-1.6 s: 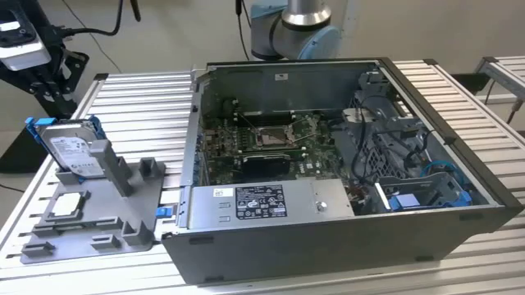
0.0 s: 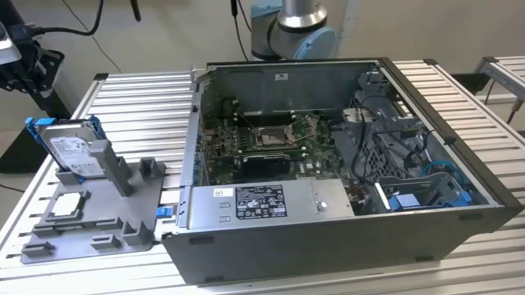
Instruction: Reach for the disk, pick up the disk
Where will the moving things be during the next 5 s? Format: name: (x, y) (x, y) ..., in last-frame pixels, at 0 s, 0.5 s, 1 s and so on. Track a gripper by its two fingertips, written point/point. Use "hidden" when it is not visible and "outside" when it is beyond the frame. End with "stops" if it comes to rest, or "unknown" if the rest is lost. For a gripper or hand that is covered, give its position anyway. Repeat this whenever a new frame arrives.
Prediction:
gripper: (48, 112)/(48, 112) (37, 114)/(37, 114) (31, 116)/(31, 116) stops

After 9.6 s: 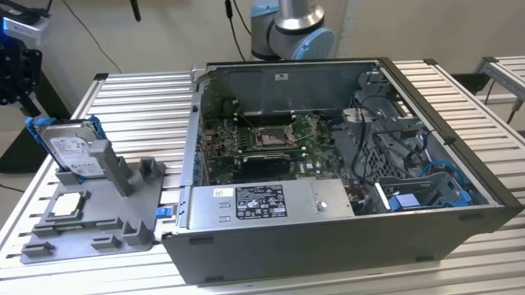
gripper: (32, 119)/(32, 119) (32, 120)/(32, 120) (33, 121)/(33, 121) (34, 122)/(34, 122) (35, 123)/(35, 123) (37, 125)/(37, 125) (47, 103)/(19, 137) (49, 106)/(22, 139) (53, 109)/(26, 143) (55, 113)/(30, 146) (57, 116)/(34, 149)

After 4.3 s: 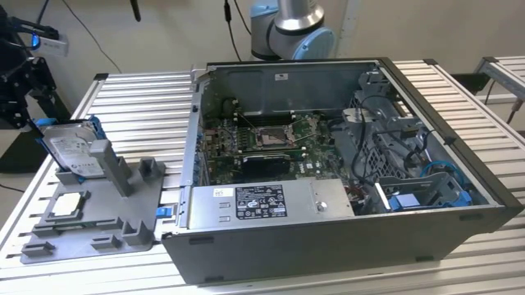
gripper: (54, 112)/(28, 145) (57, 115)/(32, 148) (58, 117)/(36, 150) (60, 120)/(39, 153) (62, 123)/(42, 155) (64, 126)/(45, 158) (66, 128)/(48, 161) (67, 130)/(50, 162) (68, 131)/(51, 164) stops

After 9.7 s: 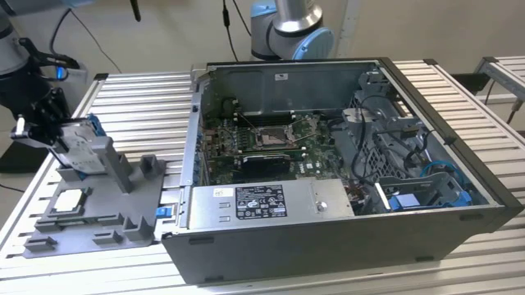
hard disk in blue caddy: (76, 145) (75, 143) (74, 140) (73, 138) (72, 136) (70, 133) (69, 130) (68, 128) (66, 124) (64, 120) (62, 116)
gripper: (65, 151)/(65, 151) (63, 149)/(63, 149) (62, 146)/(62, 146) (59, 144)/(59, 144) (57, 141)/(57, 141) (55, 138)/(55, 138) (53, 135)/(53, 135) (51, 132)/(51, 132) (48, 129)/(48, 129) (45, 125)/(45, 125) (42, 121)/(42, 121)

